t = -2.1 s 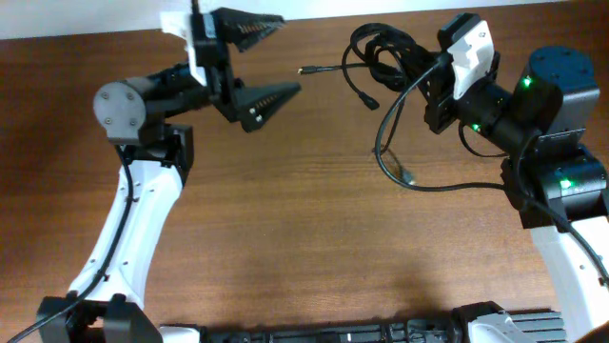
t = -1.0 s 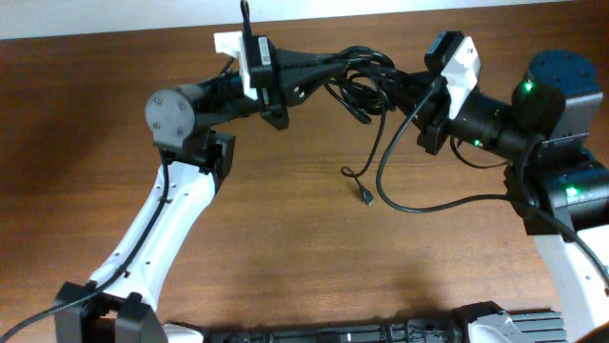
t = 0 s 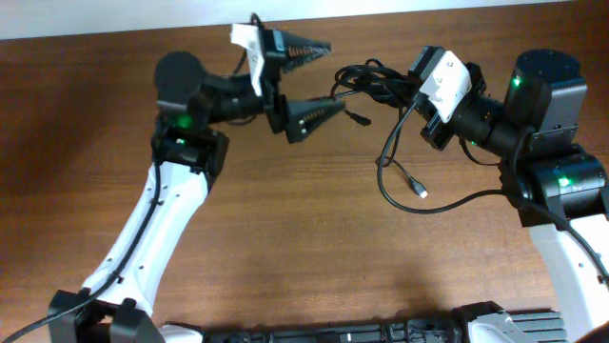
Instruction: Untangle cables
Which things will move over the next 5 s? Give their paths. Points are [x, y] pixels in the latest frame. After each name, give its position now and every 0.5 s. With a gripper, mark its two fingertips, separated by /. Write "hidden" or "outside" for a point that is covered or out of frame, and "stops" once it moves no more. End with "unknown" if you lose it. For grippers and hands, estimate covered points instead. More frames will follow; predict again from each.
tangled black cables: [377, 93] [372, 96] [377, 96] [390, 78] [384, 55] [370, 56] [367, 59] [367, 67] [367, 72] [361, 72] [357, 73]
robot's left gripper: [329, 49]/[343, 103] [354, 79]/[354, 80] [341, 87]/[341, 88] [276, 50]/[287, 88] [323, 42]/[358, 91] [301, 32]/[347, 72] [285, 20]/[337, 55] [284, 3]/[339, 44] [317, 9]/[358, 71] [308, 23]/[347, 73] [282, 17]/[336, 46]
robot's right gripper: [396, 82]/[396, 81] [395, 82]/[395, 82] [391, 91]/[391, 90] [420, 83]/[420, 83] [401, 54]/[401, 54] [392, 52]/[392, 52] [389, 53]/[389, 53] [382, 71]/[382, 71] [378, 73]/[378, 72] [384, 63]/[384, 63] [375, 69]/[376, 69]

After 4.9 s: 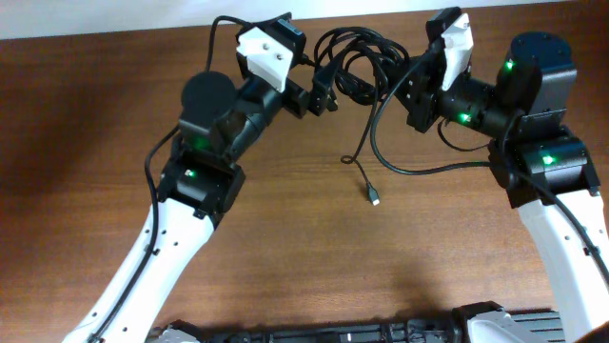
tangled black cables: [358, 72] [355, 74] [364, 75] [376, 73] [367, 80] [358, 76] [355, 78] [342, 93] [329, 108] [335, 112] [344, 131]
robot's left gripper: [290, 18]/[340, 51] [236, 12]/[296, 33] [190, 16]/[251, 34] [174, 27]/[237, 36] [333, 48]/[364, 109] [340, 58]/[364, 113] [336, 48]/[360, 93] [330, 42]/[351, 73] [308, 29]/[334, 53] [339, 40]/[358, 74] [355, 78]/[360, 118]
robot's right gripper: [379, 67]/[379, 67] [373, 71]/[374, 71] [384, 80]/[385, 80] [397, 70]/[397, 70] [382, 72]/[382, 72] [375, 70]/[375, 69] [370, 73]/[370, 73] [362, 88]/[369, 74] [374, 73]/[387, 60] [380, 95]/[392, 82] [365, 114]/[375, 94]

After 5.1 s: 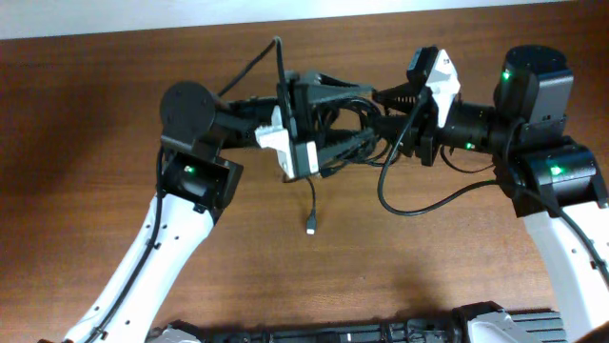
tangled black cables: [346, 135] [356, 116] [363, 90] [365, 66] [350, 61] [369, 88] [386, 105] [371, 86] [385, 89] [399, 93] [400, 89]
robot's left gripper: [369, 90]/[372, 130] [357, 26]/[386, 94] [314, 32]/[347, 60] [348, 57]/[348, 58] [339, 63]/[339, 64] [357, 91]/[357, 91] [382, 124]/[382, 124] [347, 82]/[347, 83] [321, 40]/[322, 41] [379, 79]/[379, 80] [311, 15]/[348, 80]
robot's right gripper: [364, 118]/[373, 98] [366, 102]/[366, 101] [396, 51]/[396, 50] [386, 59]/[387, 58] [416, 53]/[444, 28] [399, 91]/[416, 60] [423, 45]/[451, 23] [474, 36]/[533, 33] [416, 77]/[466, 45] [399, 100]/[417, 66] [411, 77]/[412, 76]

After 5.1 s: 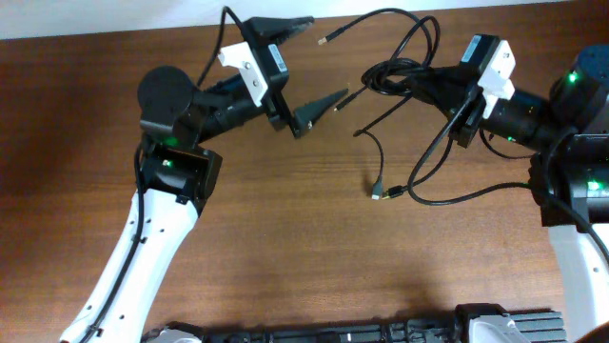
tangled black cables: [400, 88] [390, 103] [390, 91] [390, 93] [394, 90] [396, 82] [389, 79] [390, 76] [399, 64] [405, 60] [398, 79]
robot's left gripper: [312, 23]/[344, 88] [336, 54]/[350, 94] [342, 57]/[357, 97] [349, 68]/[359, 100] [365, 85]/[365, 85] [362, 64]/[362, 64] [338, 59]/[338, 59] [259, 76]/[284, 39] [312, 29]/[356, 68] [304, 32]/[336, 95] outside/[335, 58]
robot's right gripper: [412, 74]/[412, 74] [401, 93]/[401, 92] [407, 76]/[407, 76] [404, 83]/[404, 82] [402, 89]/[403, 89] [401, 82]/[402, 81] [396, 78]/[396, 78] [402, 87]/[402, 86] [416, 55]/[416, 54] [424, 43]/[425, 43] [405, 79]/[405, 78]

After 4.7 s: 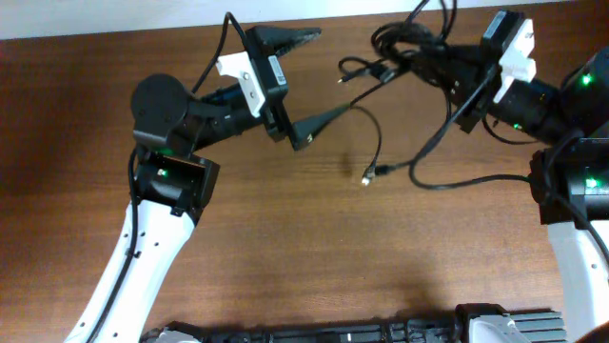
tangled black cables: [403, 61] [394, 91] [391, 89] [389, 86] [399, 77] [399, 82] [393, 91] [356, 67] [383, 76] [386, 81] [386, 82]
robot's left gripper: [317, 32]/[347, 101] outside/[325, 39] [300, 9]/[334, 49] [366, 56]/[375, 73] [371, 73]/[379, 103] [373, 69]/[382, 106] [388, 85]/[392, 100] [343, 58]/[343, 58] [365, 71]/[365, 71] [371, 76]/[371, 76] [375, 76]/[375, 76]
robot's right gripper: [417, 54]/[417, 53] [404, 81]/[404, 81] [403, 82]/[403, 81] [404, 79]/[404, 78] [416, 50]/[416, 50] [409, 65]/[409, 64] [403, 79]/[409, 61] [408, 84]/[424, 45] [418, 60]/[431, 37] [420, 55]/[422, 52] [418, 62]/[418, 61]

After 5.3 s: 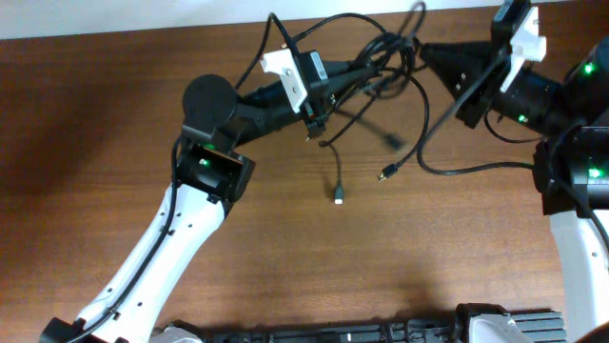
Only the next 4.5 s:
tangled black cables: [383, 78] [379, 71] [381, 86] [384, 93] [391, 59] [404, 51] [383, 57] [409, 81] [408, 87] [371, 57]
robot's left gripper: [369, 64]/[369, 64] [361, 57]/[361, 57] [365, 77]/[365, 77] [370, 93]/[370, 93] [356, 56]/[356, 56] [359, 62]/[359, 62] [350, 46]/[350, 46] [390, 81]/[390, 81] [363, 74]/[363, 74] [338, 43]/[338, 43]
robot's right gripper: [426, 48]/[427, 48] [453, 40]/[467, 31] [412, 80]/[421, 58] [414, 74]/[414, 72] [469, 27]/[469, 27] [514, 16]/[515, 16] [461, 52]/[496, 29] [460, 39]/[513, 2] [547, 10]/outside [431, 106]/[466, 59]

